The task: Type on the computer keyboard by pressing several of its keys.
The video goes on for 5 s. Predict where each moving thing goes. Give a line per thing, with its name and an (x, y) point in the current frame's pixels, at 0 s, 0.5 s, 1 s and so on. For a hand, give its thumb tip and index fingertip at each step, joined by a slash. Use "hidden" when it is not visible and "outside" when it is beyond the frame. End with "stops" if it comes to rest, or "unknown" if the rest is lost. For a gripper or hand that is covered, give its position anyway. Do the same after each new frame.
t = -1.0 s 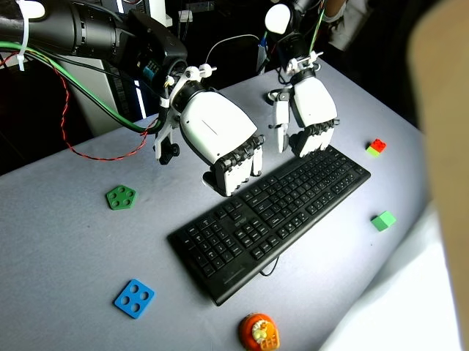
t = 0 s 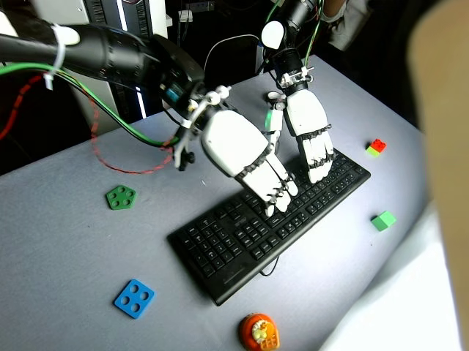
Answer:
left white robot hand: (262, 180)/(295, 193) (264, 182)/(295, 189) (268, 182)/(293, 190) (271, 182)/(298, 192) (271, 180)/(299, 190) (272, 174)/(305, 185) (267, 169)/(303, 181) (264, 165)/(302, 178) stops
right white robot hand: (272, 152)/(314, 182) (272, 153)/(310, 182) (275, 152)/(306, 181) (278, 152)/(307, 181) (279, 153)/(311, 182) (290, 157)/(326, 189) (289, 155)/(330, 185) (292, 155)/(335, 185) (291, 154)/(337, 186) (293, 157)/(339, 189) (297, 157)/(341, 187)

